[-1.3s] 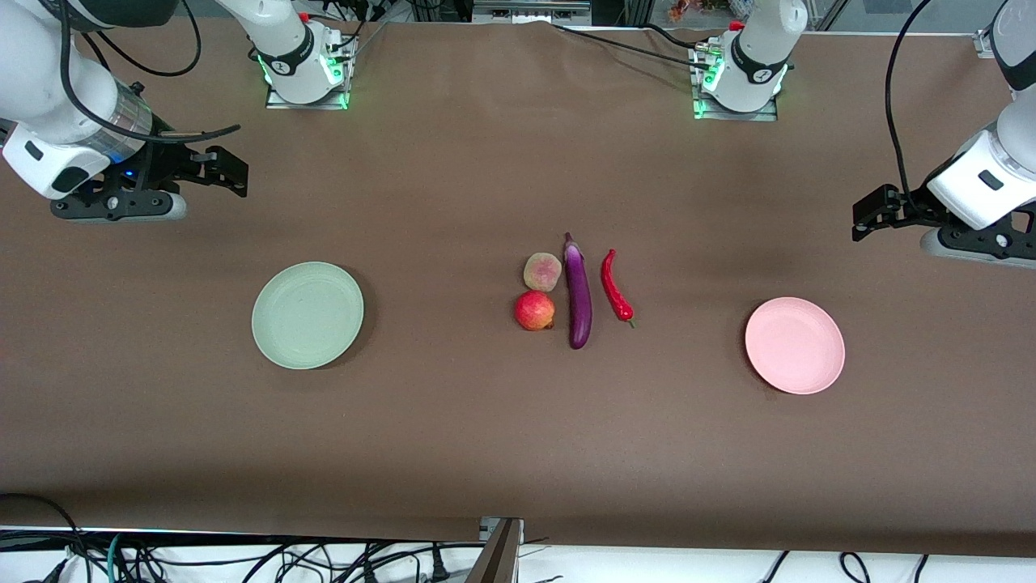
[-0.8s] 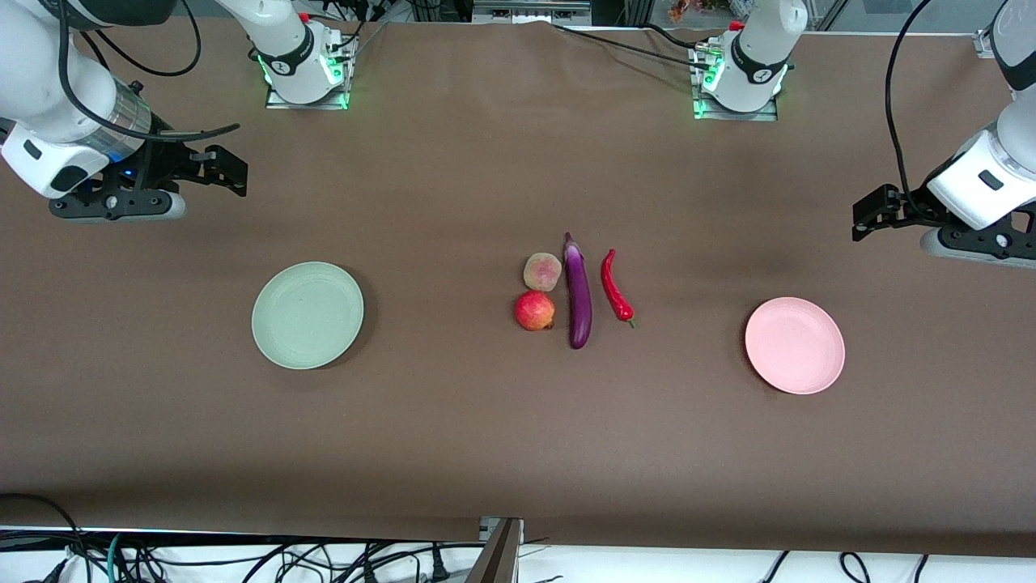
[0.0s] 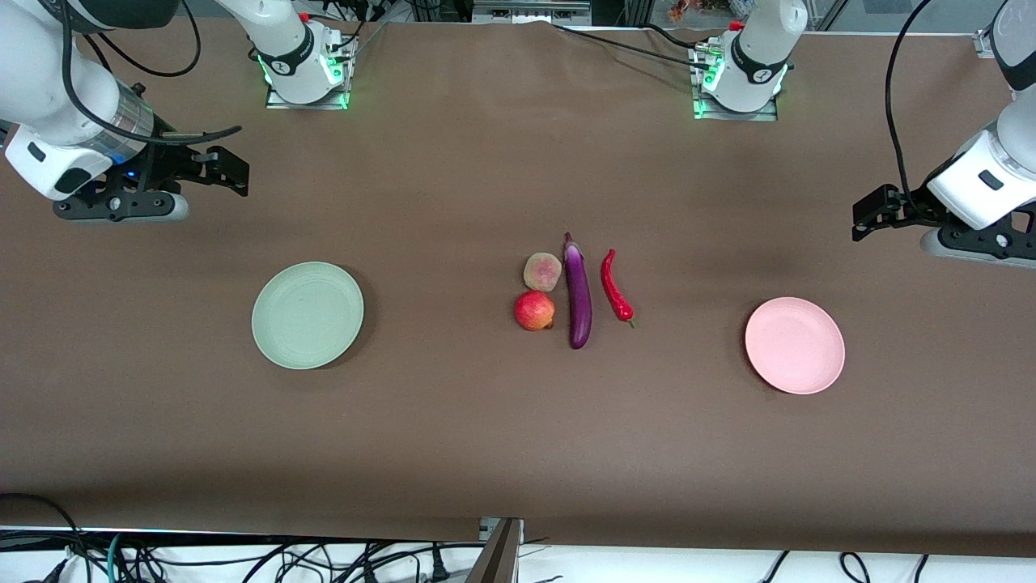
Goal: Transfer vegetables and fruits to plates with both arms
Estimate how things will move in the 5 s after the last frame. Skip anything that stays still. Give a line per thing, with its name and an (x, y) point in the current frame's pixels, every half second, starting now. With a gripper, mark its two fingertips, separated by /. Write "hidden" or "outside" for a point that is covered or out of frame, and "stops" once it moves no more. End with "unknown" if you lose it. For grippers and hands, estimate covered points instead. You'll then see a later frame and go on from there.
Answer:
red pomegranate: (536, 311) (536, 311) (536, 311) (536, 311) (536, 311) (536, 311) (484, 312) (399, 315) (313, 320) (274, 324) (274, 324)
robot's left gripper: (856, 236)/(921, 244) (836, 232)/(896, 241) (841, 236)/(903, 245) (841, 236)/(902, 245) (841, 236)/(902, 245) (841, 235)/(902, 244) (839, 236)/(901, 245) (836, 236)/(897, 245) (730, 272)/(782, 273) (642, 312)/(685, 302) (607, 301)/(630, 293)
robot's right gripper: (181, 194)/(243, 191) (183, 195)/(245, 192) (216, 205)/(275, 201) (404, 270)/(451, 276) (496, 305)/(538, 317) (510, 317)/(550, 328) (514, 317)/(545, 327) (410, 330)/(447, 333) (266, 332)/(304, 325) (262, 336)/(299, 329) (306, 311)/(350, 315)

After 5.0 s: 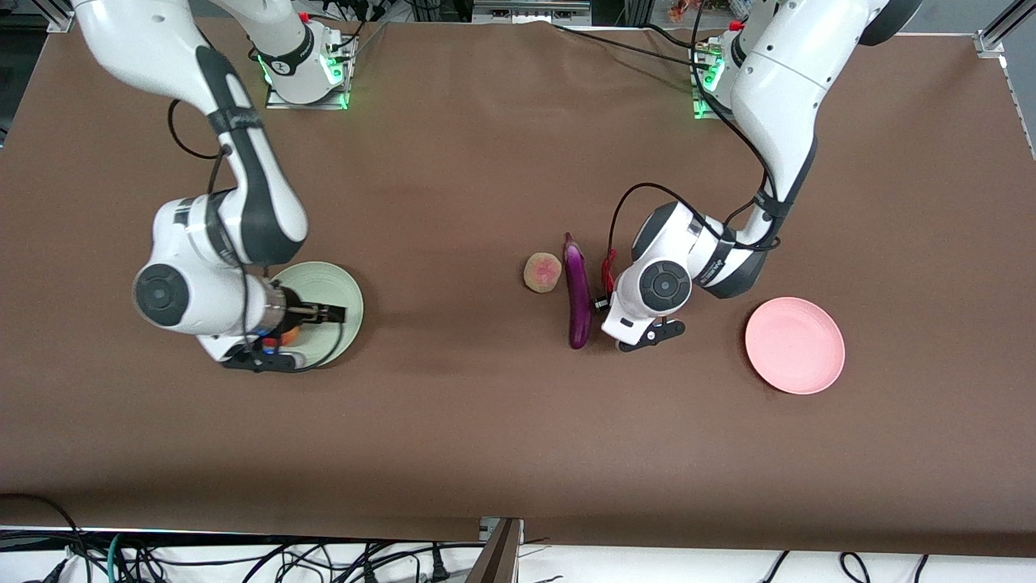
pale pink peach: (542, 270) (542, 270) (542, 270) (542, 273) (499, 283) (384, 299) (329, 307) (314, 309) stops
purple eggplant: (578, 293) (578, 293) (578, 293) (578, 293) (578, 293) (578, 293) (578, 293) (616, 290) (676, 291) (732, 301) (780, 310)
red chili pepper: (614, 288) (666, 294) (738, 311) (801, 337) (800, 345) (800, 345) (800, 345) (800, 345) (800, 345) hidden hidden
robot's left gripper: (607, 302)/(633, 293) (626, 306)/(635, 303) (740, 324)/(752, 322) (799, 339)/(813, 341) (770, 336)/(815, 345) (679, 309)/(725, 316) (564, 301)/(605, 306) (587, 313)/(605, 314) (720, 319)/(740, 319) (790, 328)/(812, 331) (774, 330)/(820, 337)
robot's right gripper: (296, 315)/(340, 317) (435, 274)/(474, 292) (514, 259)/(549, 281) (526, 264)/(560, 284) (506, 278)/(534, 292) (364, 298)/(401, 303) (297, 314)/(331, 311) (287, 315)/(327, 312) (290, 311)/(333, 311) (202, 225)/(258, 222) (167, 204)/(226, 201)

